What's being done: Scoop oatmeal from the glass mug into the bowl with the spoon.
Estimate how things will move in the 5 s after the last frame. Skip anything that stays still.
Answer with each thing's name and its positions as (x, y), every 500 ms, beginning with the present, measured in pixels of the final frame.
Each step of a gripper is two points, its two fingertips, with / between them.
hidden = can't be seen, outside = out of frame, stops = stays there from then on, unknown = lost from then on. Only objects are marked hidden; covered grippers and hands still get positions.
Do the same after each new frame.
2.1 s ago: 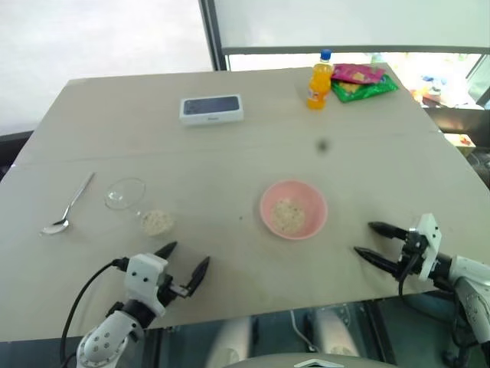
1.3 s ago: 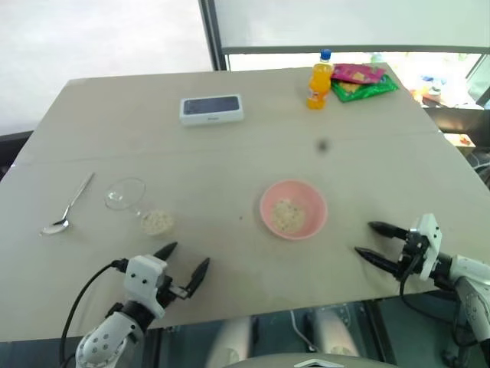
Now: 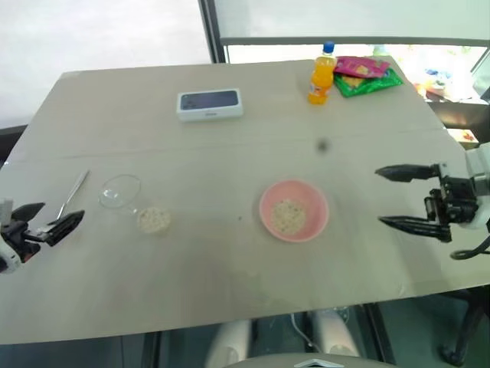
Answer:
metal spoon: (67, 207) (67, 207) (67, 207) (52, 169) (30, 108) (136, 46) (211, 44) (220, 45) (228, 50) (234, 57) (254, 58)
glass mug: (135, 205) (135, 205) (135, 205) (135, 204) (135, 202) (128, 205) (123, 207) (123, 207) (121, 208) stops
left gripper: (45, 203)/(84, 211) (41, 208)/(76, 213) (59, 209)/(76, 211) (52, 175)/(58, 176) (30, 117)/(35, 119) (137, 46)/(142, 50) (214, 39)/(218, 47) (222, 42)/(226, 50) (227, 49)/(232, 57) (232, 59)/(236, 67) (211, 42)/(228, 47)
right gripper: (375, 172)/(377, 219) (389, 158)/(389, 203) (388, 155)/(386, 198) (386, 149)/(381, 191) (383, 142)/(376, 184) (335, 69)/(329, 86) (284, 13)/(280, 15) (268, 14)/(263, 16) (257, 11)/(248, 14) (249, 1)/(240, 3) (276, 1)/(270, 3)

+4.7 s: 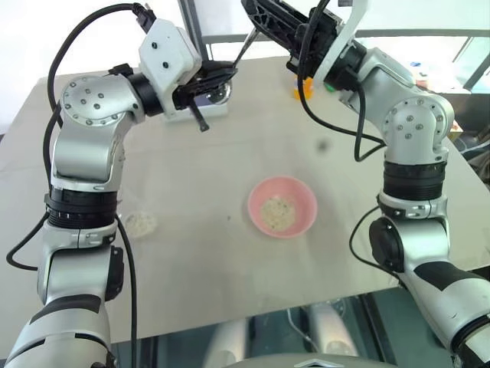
metal spoon: (236, 60) (267, 56) (314, 58) (330, 64) (346, 69) (354, 75) (354, 78) (328, 74) (279, 90) (252, 128) (252, 140)
glass mug: (119, 209) (119, 209) (119, 209) (121, 208) (123, 207) (123, 207) (128, 205) (173, 180) (221, 157) (238, 151) (242, 151)
left gripper: (234, 63)/(237, 71) (197, 28)/(222, 31) (100, 0)/(156, 0) (93, 85)/(133, 89) (86, 169)/(110, 179) (96, 190)/(111, 199) (113, 180)/(121, 185) (156, 158)/(161, 162) (202, 135)/(207, 139) (223, 128)/(226, 133) (228, 127)/(231, 132)
right gripper: (249, 0)/(242, 2) (293, 1)/(288, 4) (349, 11)/(345, 15) (366, 20)/(362, 24) (384, 29)/(379, 33) (391, 36)/(387, 41) (391, 40)/(386, 45) (364, 29)/(359, 34) (303, 44)/(297, 46) (257, 93)/(251, 96) (257, 107)/(251, 111)

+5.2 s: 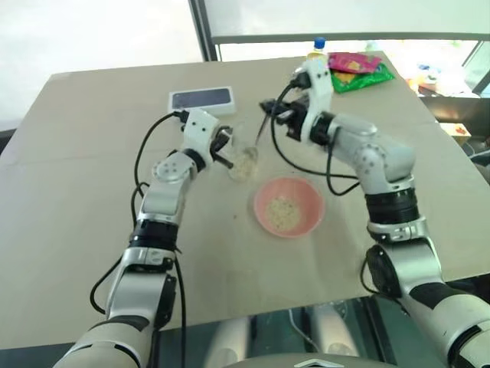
metal spoon: (256, 138) (261, 129) (271, 123) (281, 116) (292, 121) (304, 152) (313, 179) (297, 169) (281, 97) (270, 123) (264, 153)
glass mug: (243, 152) (242, 153) (244, 153) (246, 154) (247, 155) (247, 155) (247, 156) (248, 156) (252, 159) (254, 161) (256, 164)
pink bowl: (289, 207) (289, 207) (289, 207) (289, 207) (289, 207) (289, 207) (290, 206) (295, 206) stops
left gripper: (229, 127)/(232, 132) (230, 127)/(234, 132) (231, 129)/(234, 135) (231, 133)/(234, 138) (230, 135)/(234, 140) (230, 135)/(234, 141) (230, 136)/(234, 141) (232, 136)/(235, 142) (234, 141)/(238, 146) (237, 143)/(241, 148) (240, 148)/(247, 152)
right gripper: (264, 101)/(259, 104) (275, 93)/(270, 96) (293, 90)/(288, 94) (310, 85)/(306, 90) (323, 90)/(320, 95) (322, 115)/(318, 120) (317, 140)/(312, 143) (305, 127)/(299, 131) (312, 44)/(306, 47) (283, 74)/(278, 77) (280, 63)/(274, 66)

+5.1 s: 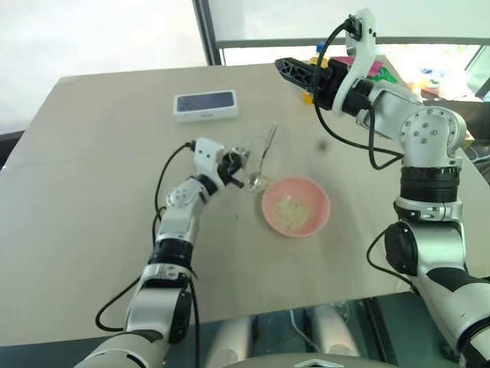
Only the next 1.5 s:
left gripper: (240, 149)/(248, 153) (235, 149)/(250, 159) (220, 166)/(235, 177) (203, 189)/(219, 201)
right gripper: (281, 59)/(275, 62) (282, 59)/(275, 63) (314, 94)/(303, 100) (360, 143)/(341, 153)

